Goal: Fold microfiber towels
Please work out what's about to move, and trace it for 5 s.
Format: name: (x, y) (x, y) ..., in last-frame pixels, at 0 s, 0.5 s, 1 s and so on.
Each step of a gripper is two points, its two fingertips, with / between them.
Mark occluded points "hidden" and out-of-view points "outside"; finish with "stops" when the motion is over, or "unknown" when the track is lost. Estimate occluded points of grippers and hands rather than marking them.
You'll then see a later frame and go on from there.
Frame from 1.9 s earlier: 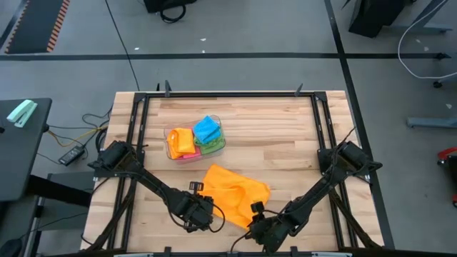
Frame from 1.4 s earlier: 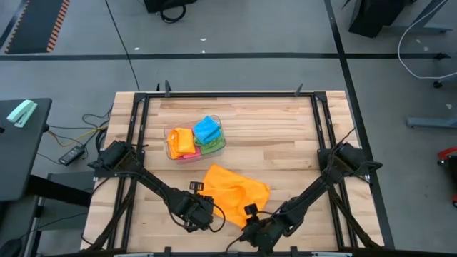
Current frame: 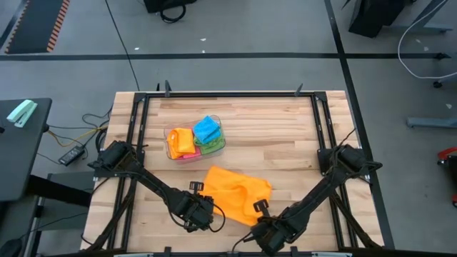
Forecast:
robot's left gripper: (201, 204)/(200, 207) (201, 203)/(200, 206) (198, 200)/(198, 201) (195, 199)/(195, 200) (192, 198)/(192, 199) (189, 200)/(189, 200) stops
robot's right gripper: (258, 225)/(258, 225) (260, 228)/(260, 228) (260, 229)/(260, 228) (260, 229)/(259, 229) (263, 228)/(263, 227) (264, 227)/(263, 225) (259, 223)/(257, 215) (238, 220)/(236, 212) (234, 220)/(232, 213) (235, 215)/(235, 213) (240, 211)/(240, 209)

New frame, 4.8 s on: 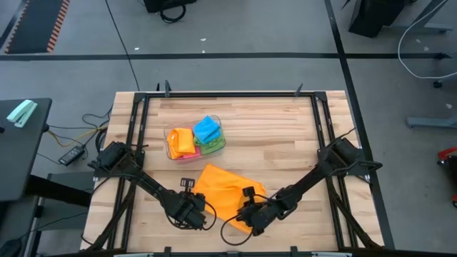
robot's left gripper: (188, 200)/(188, 201) (188, 200)/(188, 201) (188, 201)/(188, 202) (188, 200)/(187, 203) (193, 217)/(193, 221) (202, 209)/(201, 212) stops
robot's right gripper: (238, 213)/(237, 211) (254, 199)/(253, 197) (266, 194)/(265, 191) (271, 196)/(271, 188) (255, 198)/(256, 189) (242, 201)/(242, 192) (235, 188)/(236, 181) (236, 185)/(236, 185) (239, 180)/(239, 179) (242, 186)/(242, 183) (225, 182)/(226, 175)

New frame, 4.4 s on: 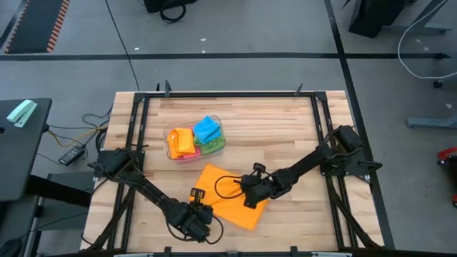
robot's right gripper: (244, 184)/(244, 183) (228, 187)/(229, 180) (220, 179)/(220, 173) (226, 212)/(224, 206) (221, 211)/(220, 204) (213, 210)/(211, 204) (224, 226)/(220, 220) (218, 218)/(216, 212) (218, 215)/(216, 209) (218, 213)/(215, 206) (217, 209)/(217, 206)

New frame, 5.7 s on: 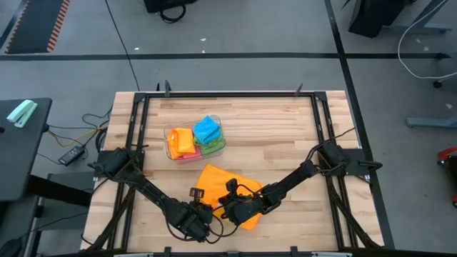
robot's left gripper: (202, 209)/(202, 210) (202, 209)/(202, 210) (202, 209)/(202, 210) (201, 210)/(200, 211) (197, 210)/(197, 212) (198, 211)/(198, 212) (199, 212)/(199, 212) (199, 212)/(199, 212) (198, 212)/(198, 213) (198, 217)/(198, 218) (204, 198)/(203, 201)
robot's right gripper: (218, 201)/(218, 199) (220, 201)/(220, 200) (219, 197)/(219, 197) (216, 187)/(216, 187) (213, 174)/(213, 174) (210, 171)/(210, 171) (208, 168)/(208, 167) (209, 167)/(208, 162) (220, 179)/(218, 174) (236, 214)/(233, 210) (240, 214)/(238, 209)

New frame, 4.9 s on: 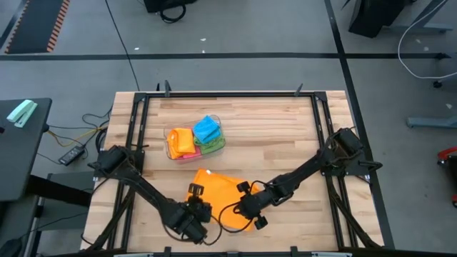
robot's left gripper: (202, 203)/(202, 205) (209, 181)/(208, 187) (206, 171)/(205, 178) (206, 166)/(205, 173) (205, 169)/(204, 174) (201, 172)/(201, 172) (195, 170)/(195, 170) (199, 169)/(199, 172) (201, 169)/(200, 177) (210, 196)/(208, 204) (208, 198)/(207, 206)
robot's right gripper: (239, 214)/(237, 209) (243, 218)/(241, 214) (243, 218)/(241, 214) (242, 218)/(241, 214) (242, 219)/(240, 214) (242, 219)/(240, 214) (242, 219)/(240, 214) (240, 211)/(239, 206) (238, 203)/(238, 199) (243, 205)/(242, 201) (249, 201)/(249, 196)

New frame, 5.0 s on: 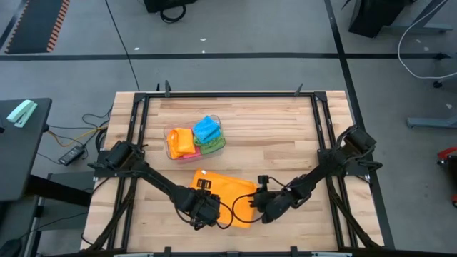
orange microfiber towel: (221, 198) (221, 198) (221, 198) (222, 198) (222, 198) (223, 199) (229, 201) (240, 205) (242, 206) (244, 207) (240, 207)
robot's left gripper: (208, 198)/(207, 206) (209, 200)/(208, 206) (207, 199)/(205, 205) (202, 199)/(201, 205) (202, 199)/(201, 205) (202, 199)/(200, 204) (202, 200)/(200, 205) (206, 204)/(205, 209) (205, 204)/(203, 209) (205, 205)/(204, 210) (212, 214)/(211, 217)
robot's right gripper: (249, 201)/(249, 196) (252, 198)/(251, 194) (255, 210)/(253, 202) (256, 211)/(252, 205) (255, 207)/(250, 204) (251, 206)/(248, 205) (257, 210)/(257, 210) (269, 214)/(269, 214) (278, 214)/(278, 214) (264, 210)/(264, 210) (245, 206)/(245, 206)

